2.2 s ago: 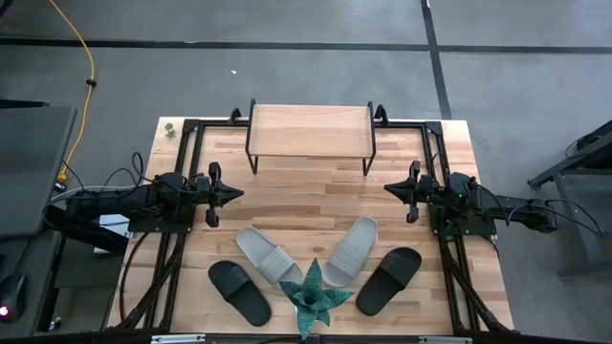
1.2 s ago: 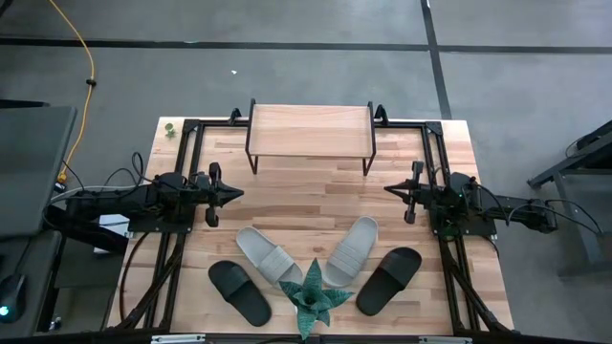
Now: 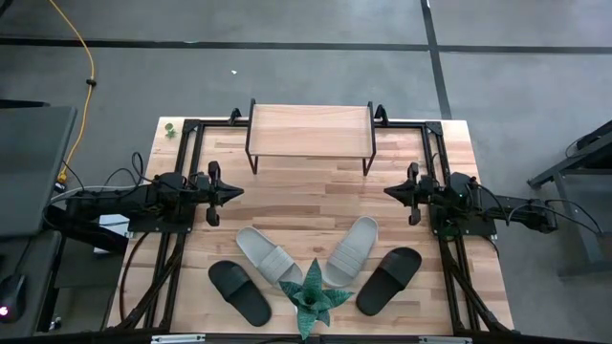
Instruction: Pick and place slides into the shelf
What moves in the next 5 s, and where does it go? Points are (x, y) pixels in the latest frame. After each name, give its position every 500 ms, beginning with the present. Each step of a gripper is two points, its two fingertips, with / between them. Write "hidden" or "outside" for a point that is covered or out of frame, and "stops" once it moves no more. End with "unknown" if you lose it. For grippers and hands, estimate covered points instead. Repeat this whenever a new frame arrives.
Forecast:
robot's left gripper: (243, 192)/(243, 192) (241, 189)/(241, 189) (231, 176)/(231, 176) (228, 189)/(228, 189) (231, 197)/(231, 197) stops
robot's right gripper: (383, 191)/(383, 191) (383, 189)/(383, 189) (392, 183)/(392, 182) (386, 177)/(386, 177) (363, 207)/(363, 207) (359, 241)/(359, 241) (358, 258)/(358, 258) (365, 265)/(365, 265) (373, 271)/(373, 271) (388, 279)/(388, 279) (396, 294)/(396, 294)

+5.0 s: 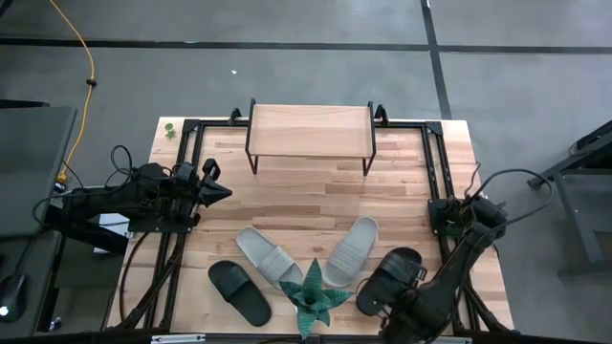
black slide sandal: (389, 281) (389, 281) (389, 281) (389, 281) (389, 281) (389, 281) (390, 281) (392, 284) (394, 278) (390, 275) (381, 265)
robot's right gripper: (396, 294)/(396, 294) (376, 301)/(376, 301) (391, 295)/(393, 290) (390, 286)/(395, 272) (393, 281)/(397, 268) (396, 277)/(401, 264) (398, 276)/(402, 264) (398, 271)/(398, 270) (402, 260)/(402, 260) (396, 254)/(396, 254) (386, 243)/(386, 243)

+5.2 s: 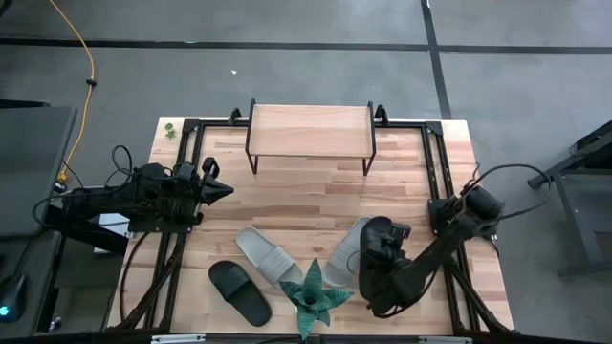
black slide sandal: (377, 259) (371, 243) (369, 215) (366, 186) (342, 168) (329, 154) (328, 142) (326, 130) (325, 124) stops
robot's right gripper: (382, 237)/(382, 237) (376, 218)/(376, 218) (373, 192)/(373, 192) (372, 165)/(372, 165) (344, 147)/(344, 147) (333, 132)/(333, 132) (336, 115)/(336, 115) (330, 109)/(330, 109) stops

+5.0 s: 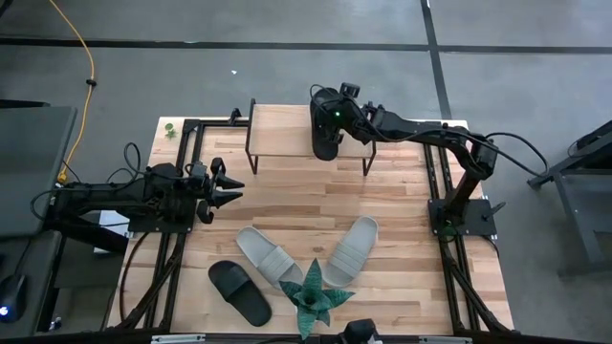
black slide sandal: (326, 124) (326, 126) (325, 127) (324, 128) (323, 129) (323, 136) stops
robot's left gripper: (244, 186)/(243, 194) (244, 186)/(243, 194) (244, 186)/(243, 194) (244, 186)/(243, 194) (245, 186)/(243, 194) (245, 187)/(243, 194) (245, 187)/(243, 194) (245, 187)/(244, 194) (245, 187)/(244, 195) (244, 194)/(242, 202) (245, 200)/(242, 208)
robot's right gripper: (330, 105)/(330, 105) (330, 108)/(330, 108) (328, 110)/(328, 110) (327, 113)/(328, 109) (324, 119)/(327, 108) (321, 125)/(324, 113) (322, 126)/(325, 114) (321, 131)/(324, 119) (319, 144)/(321, 132) (317, 160)/(320, 148) (318, 171)/(321, 158)

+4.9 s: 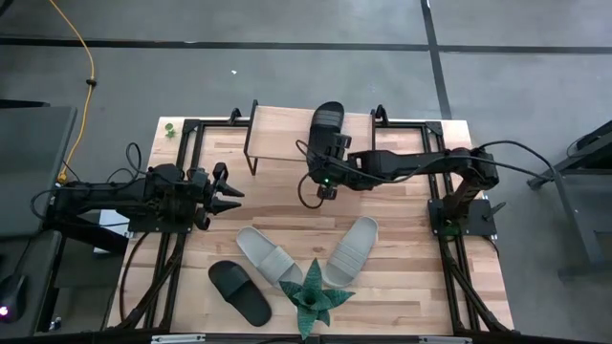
robot's left gripper: (244, 197)/(241, 205) (249, 210)/(246, 219) (256, 224)/(254, 234) (255, 235)/(255, 244) (245, 241)/(245, 250) (232, 232)/(233, 241) (225, 234)/(226, 241) (220, 245)/(220, 251) (219, 257)/(219, 263) (219, 264)/(218, 269) (220, 268)/(219, 273)
robot's right gripper: (318, 167)/(321, 155) (324, 179)/(329, 166) (328, 189)/(334, 177) (330, 196)/(334, 183) (331, 190)/(335, 178) stops

